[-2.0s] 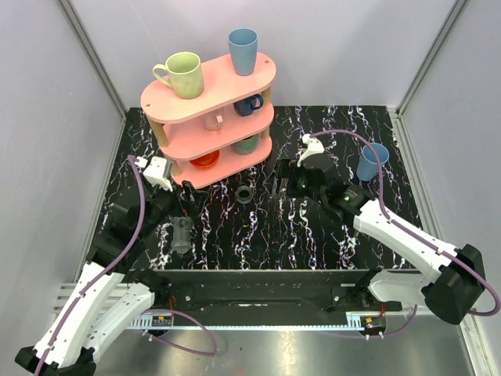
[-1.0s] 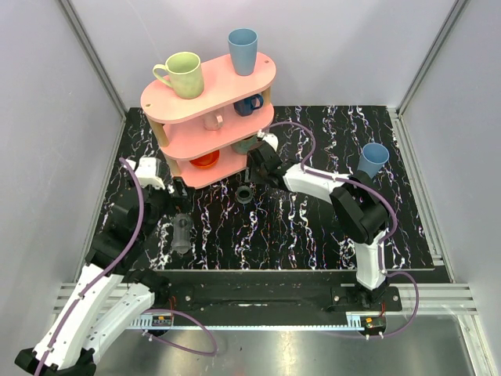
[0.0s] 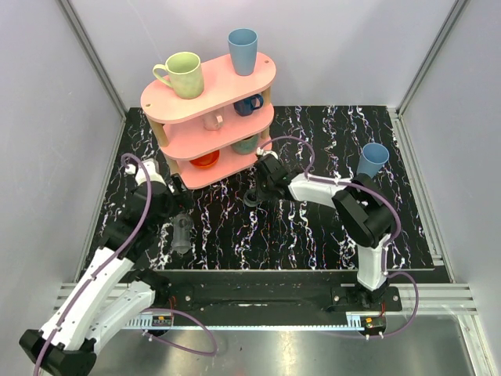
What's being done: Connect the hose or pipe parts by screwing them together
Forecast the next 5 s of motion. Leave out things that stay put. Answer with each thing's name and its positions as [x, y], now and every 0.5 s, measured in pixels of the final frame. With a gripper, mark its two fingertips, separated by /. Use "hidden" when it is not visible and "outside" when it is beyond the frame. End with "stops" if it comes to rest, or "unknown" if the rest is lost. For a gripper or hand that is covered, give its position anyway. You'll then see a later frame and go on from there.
clear pipe elbow with grey collar: [182, 233] [182, 233] [182, 233] [190, 233] [223, 237] [224, 237] [224, 237] [231, 237] [252, 231] [257, 222] [255, 219]
dark grey threaded ring: [251, 198] [261, 204] [264, 207] [264, 207] [264, 207] [264, 207] hidden hidden hidden [264, 207] [264, 207]
left gripper: [180, 211]/[193, 199] [180, 219]/[196, 212] [177, 225]/[199, 220] [181, 232]/[200, 226] [213, 233]/[227, 224] [180, 204]/[194, 197] [163, 208]/[175, 199] [166, 208]/[177, 197] [189, 221]/[196, 207] [213, 219]/[224, 208] [231, 209]/[234, 205]
right gripper: [256, 200]/[258, 186] [264, 206]/[265, 193] [266, 208]/[267, 193] [271, 203]/[271, 177] [273, 200]/[275, 171] [235, 205]/[239, 177] [218, 224]/[215, 202] [227, 232]/[218, 213] [252, 233]/[242, 215] [263, 231]/[257, 205] [253, 222]/[257, 204]

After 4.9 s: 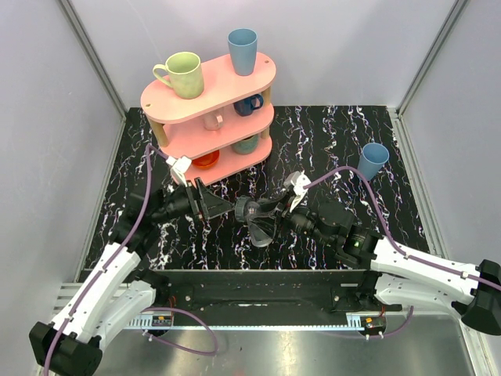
clear pipe elbow with grey collar: [255, 219] [252, 219] [250, 221] [249, 225] [247, 225] [245, 226] [240, 222] [235, 223] [234, 224] [234, 225] [250, 226]
left gripper: [231, 209]/[234, 205] [231, 208]/[234, 204] [231, 209]/[234, 204] [233, 210]/[236, 204] [233, 212]/[236, 207] [233, 215]/[236, 211] [230, 215]/[232, 210] [226, 218]/[229, 214] [225, 219]/[228, 214] [225, 219]/[227, 213] [231, 214]/[236, 203]
right gripper: [254, 222]/[257, 204] [250, 222]/[255, 204] [248, 223]/[254, 206] [246, 226]/[252, 211] [245, 226]/[252, 211] [245, 229]/[252, 215] [244, 233]/[254, 215] [247, 237]/[252, 212] [240, 238]/[240, 210] [237, 236]/[237, 212] [253, 237]/[253, 214]

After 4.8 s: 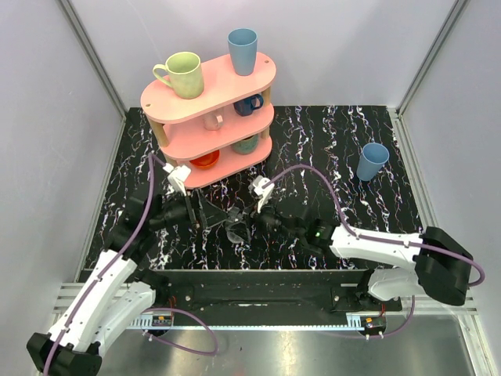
clear pipe elbow with grey collar: [236, 226] [277, 226] [302, 227] [311, 227] [312, 226] [312, 225] [292, 233] [265, 247] [260, 241] [261, 231] [254, 236]
dark grey threaded ring: hidden [264, 207] [264, 207] [264, 207] [264, 207] [264, 207] [255, 204] [246, 218] [241, 231] [237, 237] [233, 235]
left gripper: [225, 220]/[228, 214] [244, 200]/[252, 180] [262, 196]/[275, 174] [267, 205]/[279, 192] [262, 209]/[274, 203] [258, 210]/[272, 206] [251, 210]/[260, 199] [245, 225]/[248, 212] [240, 238]/[242, 225] [236, 245]/[237, 231] [232, 243]/[233, 231]
right gripper: [241, 237]/[240, 214] [277, 237]/[279, 216] [301, 237]/[305, 218] [310, 238]/[314, 218] [311, 236]/[315, 217] [310, 235]/[314, 216] [288, 241]/[296, 221] [263, 259]/[270, 232] [259, 255]/[267, 226] [261, 245]/[270, 217] [251, 249]/[258, 221]

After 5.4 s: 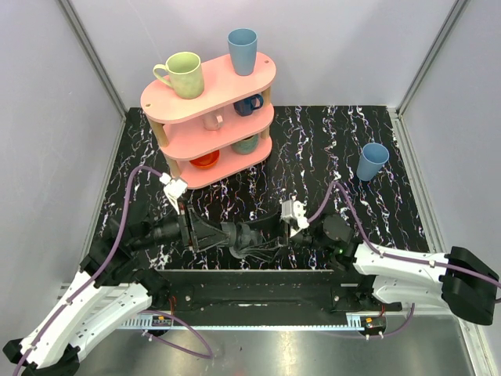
clear pipe elbow with grey collar: [247, 239] [252, 229] [251, 228] [247, 231] [244, 235] [246, 233] [247, 234] [247, 236] [246, 239] [246, 247] [243, 252]
dark grey threaded ring: [229, 234] [225, 233] [227, 231] [230, 229] [233, 227] [234, 228] [236, 229] [237, 229] [238, 231] [236, 238] [235, 242]
left gripper: [228, 241]/[229, 230] [225, 238]/[226, 228] [227, 235]/[228, 226] [230, 233]/[231, 225] [231, 230]/[232, 223] [233, 231]/[234, 224] [234, 232]/[235, 224] [236, 234]/[236, 224] [237, 239]/[237, 226] [233, 249]/[234, 228] [232, 254]/[237, 231]
right gripper: [240, 252]/[247, 224] [245, 242]/[251, 214] [247, 241]/[253, 213] [246, 244]/[253, 215] [241, 248]/[251, 220] [242, 246]/[252, 218] [243, 246]/[252, 217] [243, 245]/[250, 218] [243, 247]/[248, 220] [243, 255]/[248, 227] [243, 259]/[248, 231]

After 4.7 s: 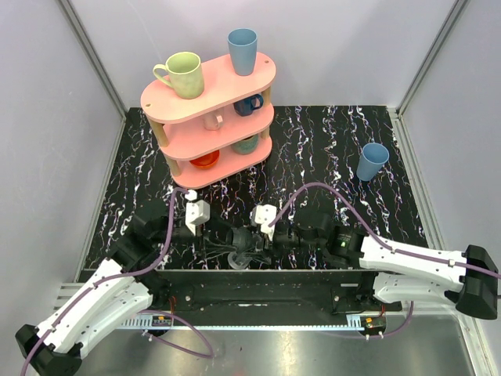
clear pipe elbow with grey collar: [245, 248] [242, 255] [235, 256] [233, 237] [241, 225] [243, 223] [244, 224] [248, 225] [248, 230] [246, 238] [249, 235]
dark grey threaded ring: [236, 239] [234, 244] [226, 247] [222, 231] [230, 221] [233, 220] [233, 220] [236, 220] [233, 224] [229, 232] [233, 231]
left gripper: [234, 250]/[235, 228] [231, 256]/[237, 232] [223, 264]/[237, 232] [225, 252]/[226, 215] [227, 233]/[234, 210] [226, 226]/[239, 211] [226, 225]/[239, 214] [232, 227]/[238, 219] [233, 237]/[233, 223] [229, 247]/[229, 220] [222, 234]/[227, 216]
right gripper: [243, 255]/[247, 228] [243, 262]/[249, 233] [238, 264]/[243, 234] [234, 248]/[238, 220] [237, 236]/[243, 210] [237, 232]/[243, 208] [238, 233]/[244, 209] [241, 235]/[247, 210] [240, 241]/[246, 214] [239, 249]/[244, 220] [243, 247]/[248, 220]

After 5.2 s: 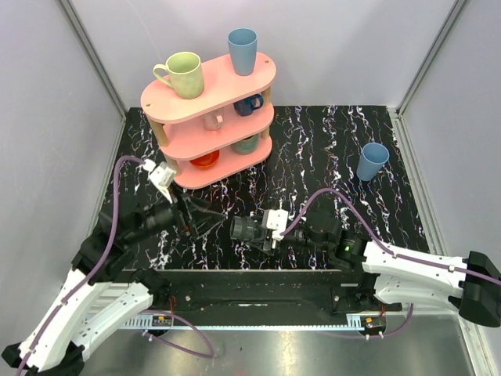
left gripper: [219, 222]/[226, 215] [230, 222]/[235, 215] [235, 226]/[238, 219] [241, 239]/[237, 216] [238, 228]/[234, 206] [234, 223]/[238, 216] [235, 223]/[238, 217] [238, 228]/[240, 221] [236, 232]/[237, 223] [236, 232]/[235, 214] [236, 222]/[240, 216]

